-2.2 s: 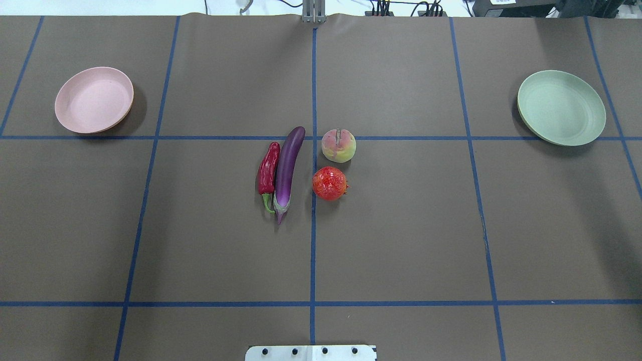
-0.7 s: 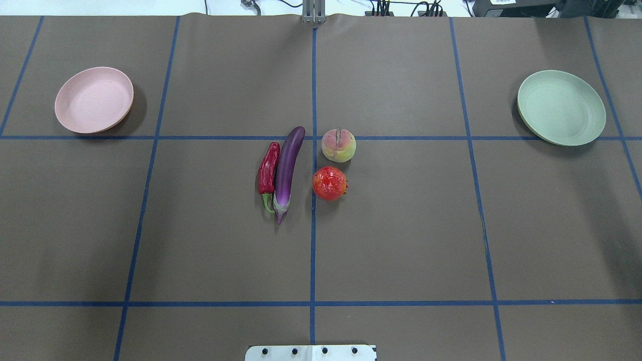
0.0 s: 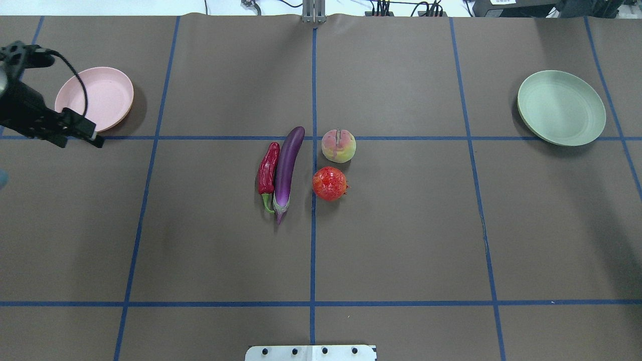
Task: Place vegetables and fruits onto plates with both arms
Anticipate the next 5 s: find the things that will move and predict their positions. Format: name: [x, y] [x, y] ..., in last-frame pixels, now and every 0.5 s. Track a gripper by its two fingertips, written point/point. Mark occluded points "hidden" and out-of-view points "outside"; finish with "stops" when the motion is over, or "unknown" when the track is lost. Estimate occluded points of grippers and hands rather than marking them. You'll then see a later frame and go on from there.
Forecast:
purple eggplant: [287, 172] [287, 172] [287, 172] [287, 172] [287, 172] [287, 172] [289, 172] [291, 171] [234, 146] [173, 120] [114, 99]
robot's left gripper: [65, 144]/[99, 144] [171, 150]/[206, 149] [246, 132]/[280, 134] [271, 134]/[301, 142] [279, 141]/[308, 150] [283, 141]/[310, 149] [285, 145]/[308, 152] [292, 141]/[305, 145] [265, 119]/[280, 122] [181, 98]/[198, 99] [100, 85]/[116, 82]
robot's right gripper: outside [627, 160]/outside [622, 162]/outside [620, 164]/outside [619, 165]/outside [617, 166]/outside [600, 157]/[628, 154] [577, 153]/[607, 151] [530, 145]/[562, 146] [459, 144]/[493, 145] [398, 155]/[435, 156]

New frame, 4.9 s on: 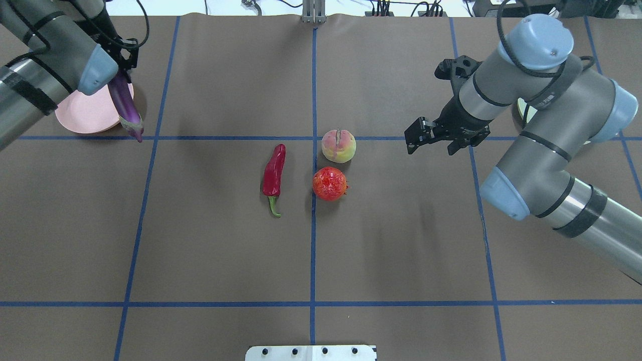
purple eggplant: [121, 99] [95, 97] [90, 103] [87, 108] stops
pink and yellow peach: [338, 145] [338, 145] [338, 145] [338, 145] [338, 145] [338, 145] [338, 145] [338, 145] [374, 118] [412, 89] [494, 68]
robot's left gripper: [114, 85]/[130, 82] [86, 89]/[101, 85] [81, 93]/[95, 89] [72, 92]/[102, 82] [72, 90]/[107, 80] [74, 91]/[108, 80] [75, 90]/[109, 80] [75, 90]/[109, 79] [103, 80]/[136, 67] [183, 110]/[215, 94] [228, 138]/[260, 122]
robot's right gripper: [410, 151]/[447, 152] [379, 162]/[416, 164] [372, 167]/[408, 168] [355, 154]/[391, 157] [338, 130]/[370, 142] [331, 135]/[362, 149] [327, 137]/[357, 152] [324, 136]/[354, 151] [325, 132]/[351, 146] [370, 85]/[396, 102] [481, 57]/[509, 69]

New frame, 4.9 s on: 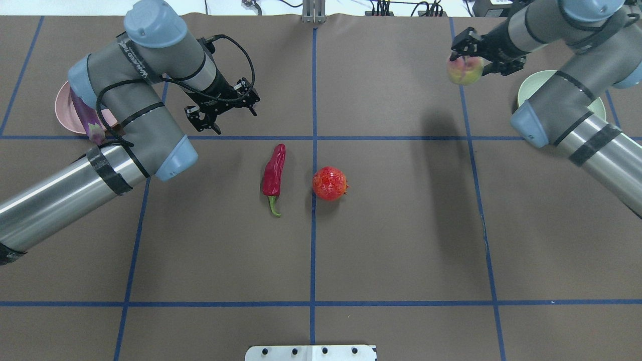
red chili pepper: [273, 176] [273, 176] [273, 176] [273, 176] [281, 175] [243, 140] [163, 110] [96, 94] stops
pink and yellow peach: [465, 68] [548, 76] [584, 100] [589, 105] stops
robot's left gripper: [220, 131]/[253, 115] [241, 151]/[275, 137] [259, 168]/[293, 158] [257, 175]/[292, 171] [272, 176]/[289, 174] [243, 142]/[255, 140] [150, 106]/[163, 102] [87, 94]/[100, 89] [73, 95]/[106, 79] [77, 92]/[110, 75] [77, 92]/[110, 74]
robot's right gripper: [451, 60]/[478, 73] [542, 68]/[572, 76] [570, 93]/[602, 100] [572, 96]/[609, 103] [559, 81]/[596, 87] [477, 98]/[511, 105] [409, 129]/[442, 140] [387, 141]/[421, 153] [349, 153]/[383, 166] [326, 171]/[360, 185] [316, 178]/[350, 191]

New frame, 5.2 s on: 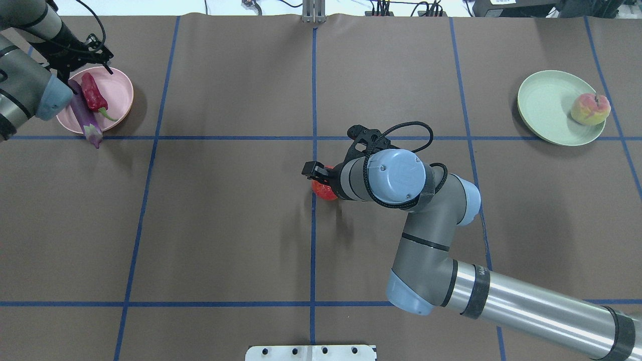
red pomegranate: [328, 183] [328, 181] [331, 169] [388, 125] [475, 88] [547, 89] [556, 104] [546, 115] [551, 121] stops
robot's left gripper: [78, 92]/[111, 74] [79, 91]/[111, 73] [80, 89]/[113, 71] [91, 84]/[123, 63] [90, 90]/[123, 68] [89, 93]/[122, 70] [86, 95]/[120, 73] [48, 120]/[87, 107] outside/[24, 135] outside outside
robot's right gripper: [312, 177]/[344, 191] [311, 179]/[343, 194] [316, 173]/[341, 185] [360, 120]/[386, 134] [463, 80]/[489, 93] [540, 89]/[568, 100] [547, 95]/[583, 107] [563, 88]/[600, 99] [636, 102]/outside outside outside

